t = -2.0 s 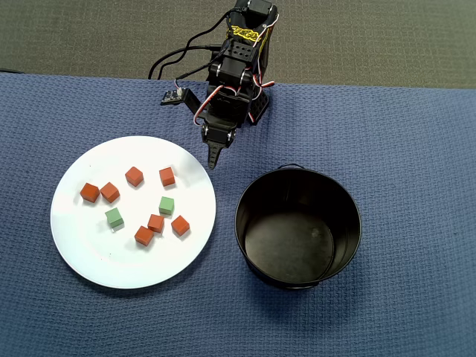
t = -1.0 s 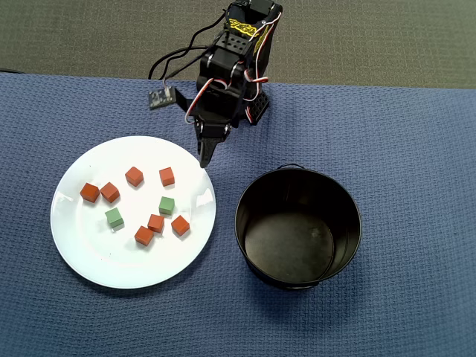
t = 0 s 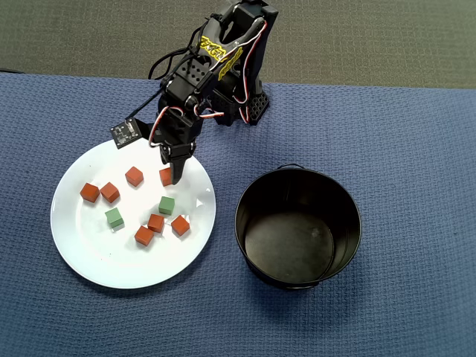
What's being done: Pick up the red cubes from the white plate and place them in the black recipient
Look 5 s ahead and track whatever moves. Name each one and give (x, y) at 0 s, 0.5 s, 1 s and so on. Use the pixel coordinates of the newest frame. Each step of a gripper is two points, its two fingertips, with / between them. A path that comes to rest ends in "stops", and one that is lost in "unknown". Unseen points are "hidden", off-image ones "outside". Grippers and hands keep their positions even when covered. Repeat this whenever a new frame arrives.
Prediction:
red cube: (167, 176) (167, 176) (166, 176) (166, 177) (165, 178) (178, 172) (277, 188) (319, 252) stops
gripper: (164, 168)/(168, 178) (159, 171)/(162, 181) (157, 176)/(159, 183) (162, 178)/(164, 184) (166, 177)/(167, 179) (165, 173)/(165, 174) (275, 187)/(277, 189) (208, 184)/(216, 213) (157, 167)/(154, 193) (146, 162)/(137, 183) (137, 168)/(118, 182)

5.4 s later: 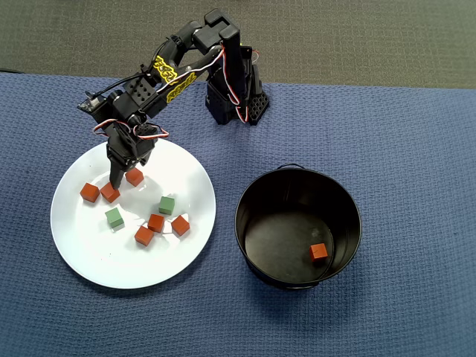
red cube: (134, 176) hidden hidden hidden (136, 176) (166, 177) (216, 179) (278, 196) (305, 214) (311, 218) (311, 218)
gripper: (141, 169)/(123, 184) (143, 171)/(127, 186) (151, 174)/(137, 190) (151, 176)/(140, 192) (141, 173)/(131, 186) (138, 170)/(136, 172) (179, 164)/(178, 165) (276, 182)/(280, 196) (183, 198)/(179, 220) (179, 214)/(179, 237) (178, 217)/(193, 236)

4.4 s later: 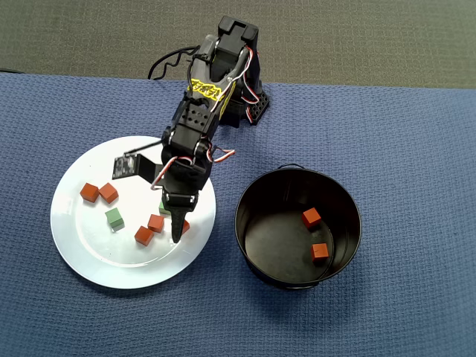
red cube: (180, 225) (180, 225) (180, 225) (180, 225) (180, 225) (180, 225) (174, 221) (199, 200) (265, 211) (326, 242) (326, 242)
gripper: (178, 213)/(176, 236) (178, 218)/(190, 238) (172, 215)/(189, 233) (167, 218)/(181, 233) (166, 222)/(178, 237) (172, 219)/(184, 233) (173, 221)/(174, 222) (174, 193)/(175, 195) (277, 185)/(297, 196) (179, 192)/(181, 213) (149, 206)/(146, 225)

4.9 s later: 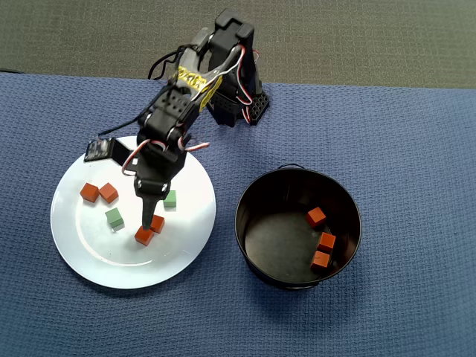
red cube: (155, 223) (155, 224) (155, 225) (154, 221) (146, 202) (177, 202) (234, 216) (292, 230) (315, 235) stops
gripper: (150, 204)/(147, 222) (152, 219)/(152, 239) (151, 223)/(149, 242) (158, 220)/(158, 237) (149, 216)/(149, 218) (220, 200)/(221, 201) (208, 202)/(212, 227) (133, 212)/(117, 233) (146, 227)/(127, 242) (159, 236)/(145, 251) (155, 235)/(144, 252)

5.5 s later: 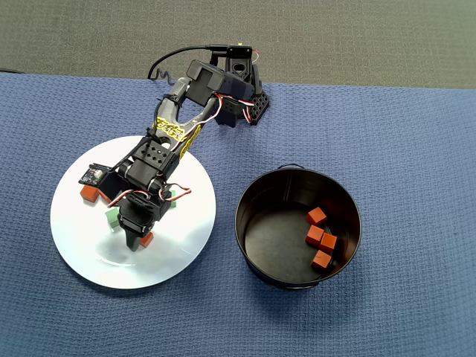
red cube: (144, 237) (138, 228) (199, 206) (272, 212) (291, 219) stops
gripper: (149, 231)/(140, 244) (142, 225)/(140, 227) (188, 197)/(187, 198) (261, 199)/(270, 217) (162, 187)/(157, 220) (147, 181)/(159, 207) (130, 176)/(147, 197) (119, 177)/(137, 198) (107, 179)/(122, 198) (100, 185)/(112, 202) (96, 187)/(97, 189)

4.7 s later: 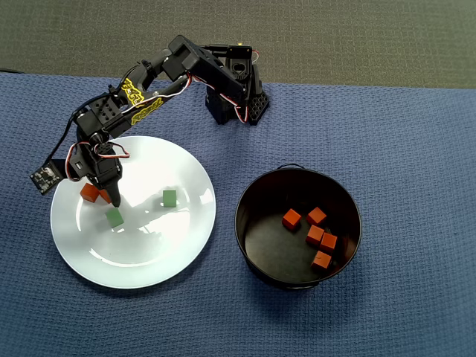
red cube: (291, 219) (291, 219) (291, 219) (292, 222) (296, 229) (299, 237) (301, 241) stops
red cube: (108, 193) (104, 184) (117, 183) (160, 194) (213, 202) (266, 210) (297, 215) stops
red cube: (89, 193) (89, 192) (88, 191) (88, 191) (88, 191) (88, 191) (88, 191) hidden (88, 191) (89, 192) (96, 183)
gripper: (98, 186)/(109, 201) (96, 187)/(97, 189) (98, 177)/(98, 180) (187, 203)/(187, 205) (245, 200)/(255, 219) (112, 180)/(93, 196) (100, 189)/(82, 209) (107, 187)/(93, 210) (97, 188)/(91, 211) (90, 188)/(84, 208) (91, 184)/(91, 186)

